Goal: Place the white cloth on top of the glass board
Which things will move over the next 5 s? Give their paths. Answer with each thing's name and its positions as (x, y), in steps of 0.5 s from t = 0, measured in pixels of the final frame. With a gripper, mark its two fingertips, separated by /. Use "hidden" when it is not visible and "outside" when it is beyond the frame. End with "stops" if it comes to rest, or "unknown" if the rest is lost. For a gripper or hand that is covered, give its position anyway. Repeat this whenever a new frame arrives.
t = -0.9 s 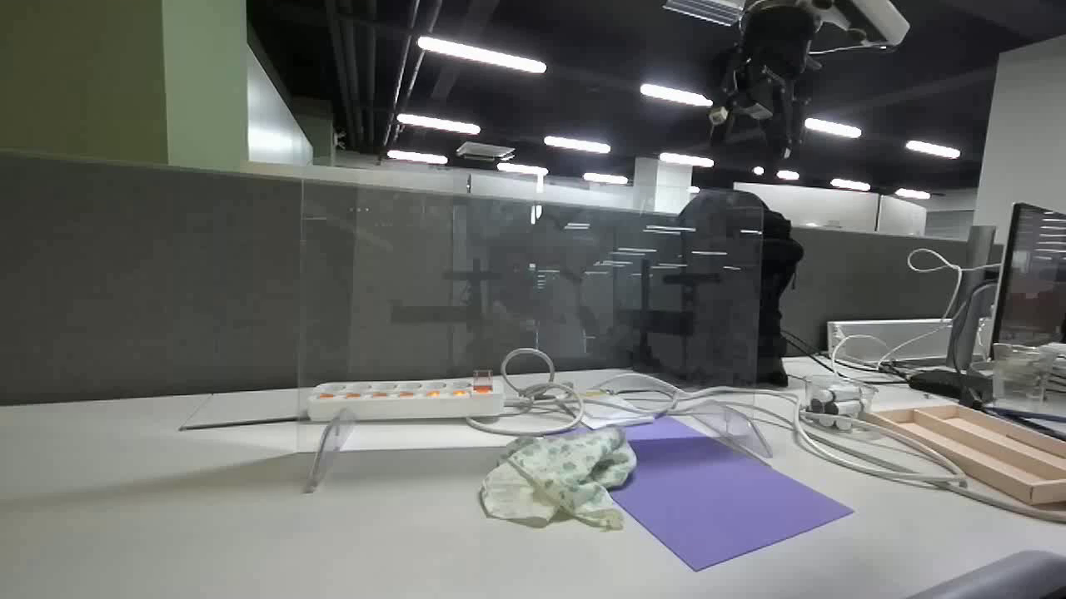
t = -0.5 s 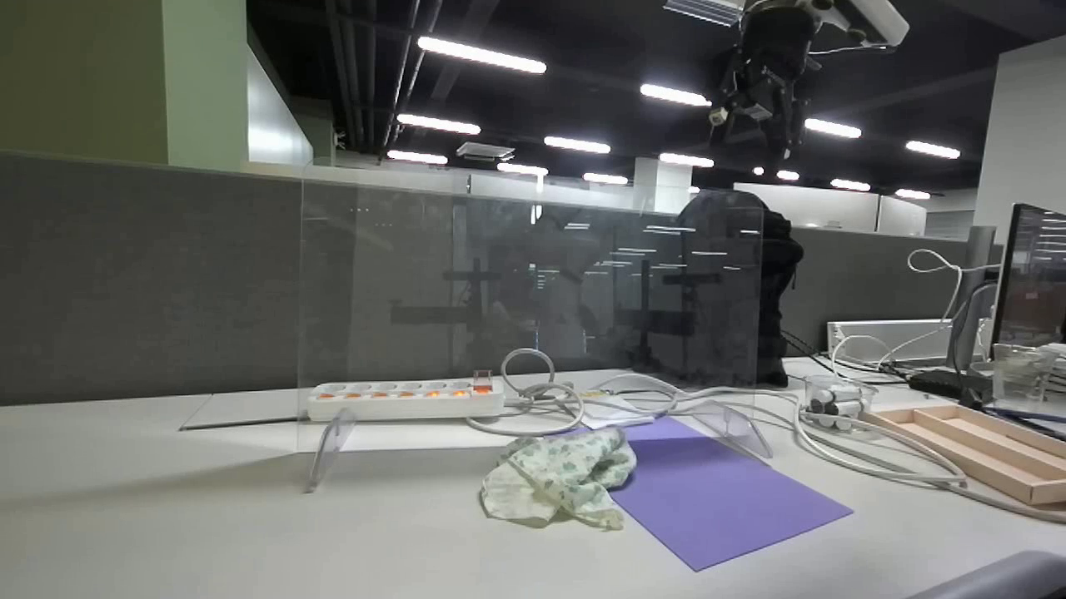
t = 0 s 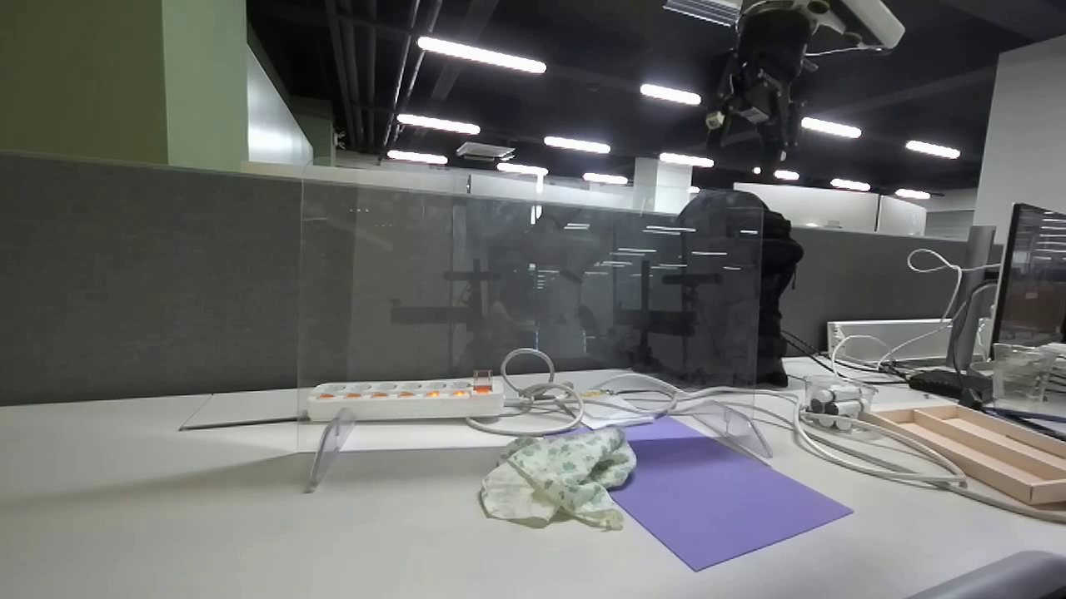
gripper: (762, 179)/(716, 154) (720, 250)/(671, 235) (685, 335)/(630, 331) (679, 339)/(624, 337) (644, 368)/(585, 376) (658, 401)/(596, 416) (647, 431)/(580, 446) (632, 471)/(562, 485) (607, 483)/(542, 493) (570, 490)/(540, 493) (549, 483)/(547, 484)

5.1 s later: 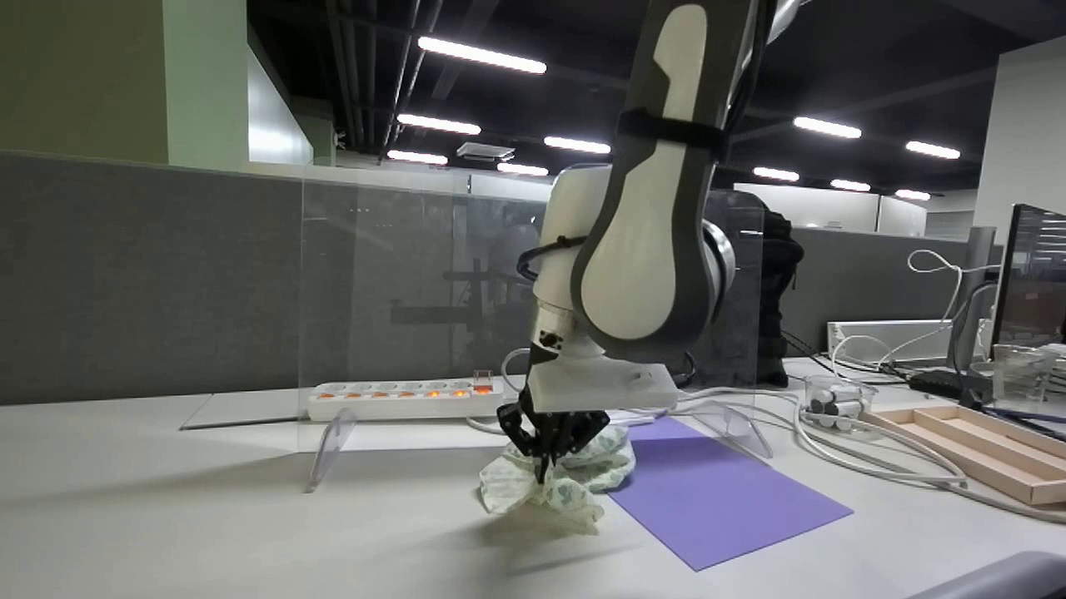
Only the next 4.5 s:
white cloth with green pattern: (555, 478) (547, 435) (526, 385) (505, 334) (483, 283) (477, 245) (461, 200) (468, 179) (479, 195) (487, 220)
gripper: (543, 477)/(541, 477) (511, 402)/(509, 402) (481, 276)/(479, 275) (482, 241)/(481, 240) (465, 212)/(463, 211) (455, 178)/(453, 177) (446, 133)/(444, 132) (462, 118)/(461, 117) (483, 151)/(481, 150) (500, 162)/(471, 153)

